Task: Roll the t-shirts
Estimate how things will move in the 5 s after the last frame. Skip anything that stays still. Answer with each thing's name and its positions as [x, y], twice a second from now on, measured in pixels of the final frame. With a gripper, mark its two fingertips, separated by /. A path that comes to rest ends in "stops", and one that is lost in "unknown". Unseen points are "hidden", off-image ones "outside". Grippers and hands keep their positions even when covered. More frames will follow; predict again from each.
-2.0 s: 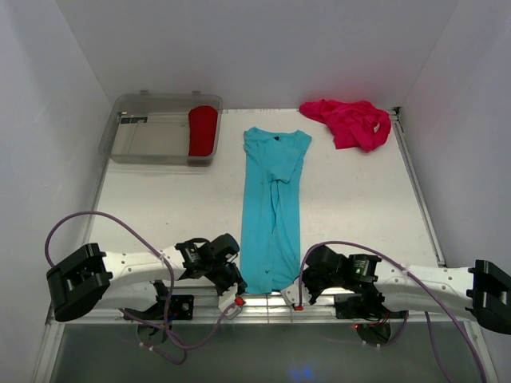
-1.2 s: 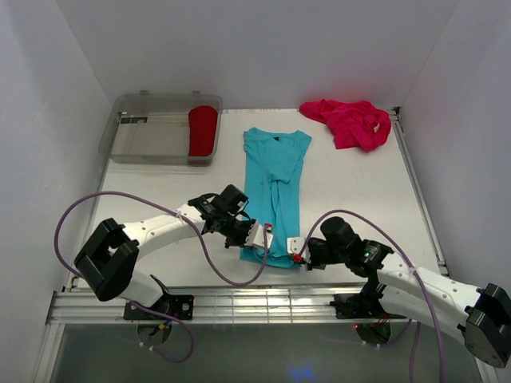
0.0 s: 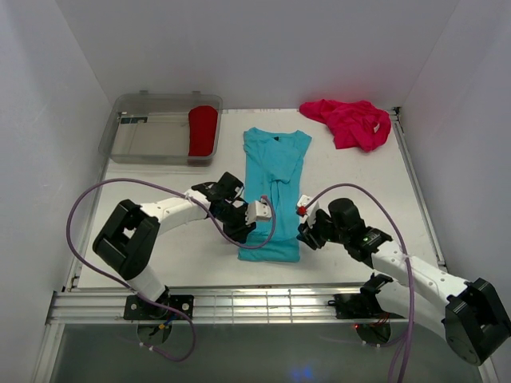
robot's left gripper: [245, 235]/[246, 242] [243, 223]/[245, 233] [249, 256]/[246, 270] [250, 256]/[248, 264] [249, 255]/[249, 256] [246, 258]/[246, 258] [246, 253]/[244, 264] [246, 248]/[244, 260] [241, 249]/[240, 262] [241, 256]/[241, 256] [239, 250]/[239, 250]
robot's right gripper: [297, 237]/[301, 229] [292, 236]/[294, 233] [296, 259]/[304, 258] [293, 262]/[299, 262] [295, 258]/[296, 258] [299, 258]/[299, 258] [298, 250]/[306, 247] [304, 224]/[313, 212] [293, 257]/[296, 241] [292, 261]/[295, 244] [291, 266]/[292, 250]

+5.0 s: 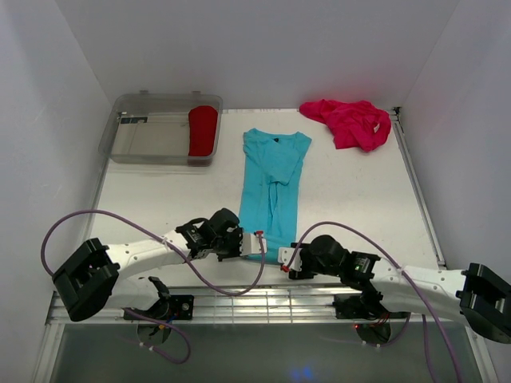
turquoise t-shirt: [271, 195] [271, 197] [271, 203] stops
robot's left gripper: [239, 250]/[239, 250] [239, 250]/[239, 250] [237, 266]/[237, 266] [235, 257]/[235, 257] [235, 245]/[235, 245] [238, 238]/[238, 238] [236, 231]/[237, 236] [236, 213]/[238, 219] [241, 236]/[244, 241] [237, 231]/[240, 236] [234, 230]/[238, 235]
robot's right gripper: [291, 266]/[292, 251] [289, 257]/[289, 256] [290, 269]/[290, 269] [292, 262]/[292, 262] [290, 250]/[292, 242] [284, 239]/[285, 236] [278, 249]/[278, 249] [281, 248]/[281, 247] [279, 241]/[280, 240] [281, 260]/[285, 243] [284, 268]/[288, 245]

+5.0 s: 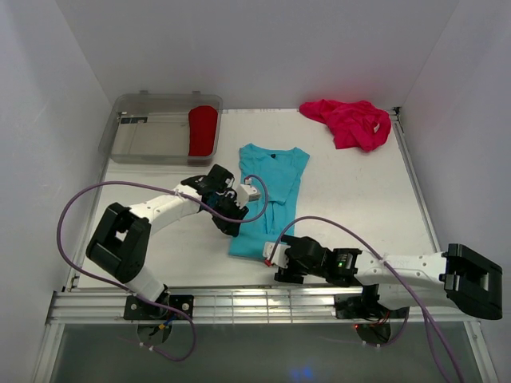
turquoise t-shirt: [267, 204] [267, 203] [268, 200] [269, 199] [270, 197] [270, 196] [270, 193] stops
robot's left gripper: [234, 230]/[238, 235] [231, 232]/[235, 237] [227, 237]/[227, 247] [240, 232]/[238, 247] [240, 232]/[239, 247] [243, 233]/[242, 244] [245, 222]/[245, 222] [242, 216]/[242, 216] [242, 216]/[242, 216] [240, 205]/[243, 213] [243, 204]/[246, 212]
robot's right gripper: [284, 269]/[288, 246] [284, 256]/[285, 248] [280, 245]/[281, 242] [282, 239]/[283, 237] [284, 235]/[285, 233] [285, 231]/[286, 230] [287, 228]/[291, 223] [295, 214]/[301, 209] [281, 230]/[283, 227] [282, 224]/[284, 223] [283, 218]/[285, 217]

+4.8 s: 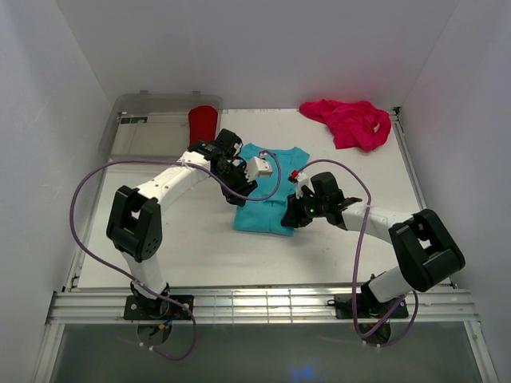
robot's left gripper: [242, 196]/[245, 206] [237, 221]/[241, 227] [241, 217]/[245, 224] [238, 218]/[243, 225] [236, 220]/[241, 227] [234, 215]/[239, 223] [240, 212]/[244, 227] [248, 221]/[247, 238] [251, 219]/[250, 225] [253, 212]/[253, 212] [248, 230]/[248, 230]
robot's right gripper: [281, 222]/[284, 221] [285, 219]/[289, 217] [289, 232]/[298, 231] [289, 230]/[291, 229] [297, 229]/[297, 229] [295, 228]/[301, 227] [296, 211]/[297, 210] [289, 214]/[290, 214] [289, 213]/[290, 213] [294, 211]/[300, 205] [286, 233]/[292, 215]

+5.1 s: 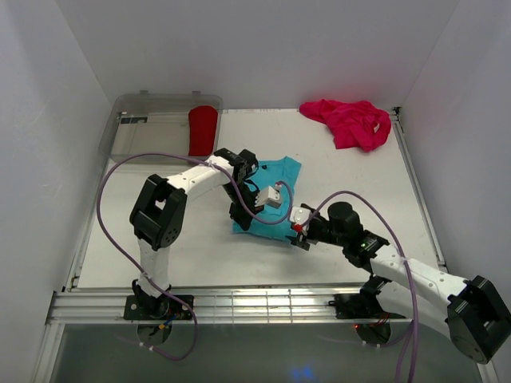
robot's left gripper: [248, 229]/[248, 229] [247, 227]/[247, 227] [245, 227]/[245, 227] [242, 225]/[241, 231] [236, 215]/[238, 233] [233, 216]/[240, 233] [241, 222]/[241, 222] [239, 218]/[239, 218] [239, 218]/[239, 218] [237, 218]/[237, 218] [238, 212]/[239, 212]
robot's right gripper: [286, 234]/[291, 215] [288, 243]/[290, 223] [284, 228]/[284, 227] [287, 236]/[287, 236] [289, 234]/[289, 233] [289, 231]/[289, 230] [290, 225]/[294, 219] [307, 210]/[313, 206] [287, 224]/[288, 223] [274, 228]/[274, 228] [282, 213]/[282, 213]

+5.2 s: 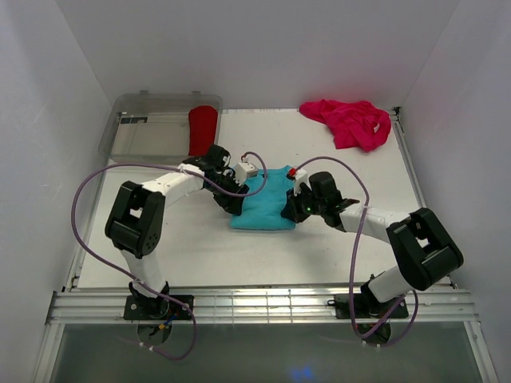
turquoise t-shirt: [264, 198] [264, 198] [264, 198] [264, 198] [265, 197] [265, 196] [264, 196] [264, 199] [266, 204] [264, 222] [264, 224]
robot's left gripper: [234, 206]/[241, 214] [236, 192]/[242, 202] [244, 207]/[248, 224] [238, 216]/[240, 232] [239, 219]/[239, 219] [239, 218]/[239, 218] [238, 220]/[238, 220] [237, 222]/[237, 222] [235, 226]/[235, 226] [232, 243]/[232, 243] [235, 228]/[236, 229]
robot's right gripper: [281, 213]/[281, 213] [280, 213]/[280, 213] [280, 213]/[280, 213] [281, 212]/[281, 212] [287, 227]/[293, 214] [285, 230]/[290, 215] [286, 220]/[286, 220] [292, 221]/[292, 221] [295, 227]/[295, 227] [294, 243]/[294, 243] [296, 229]/[296, 229]

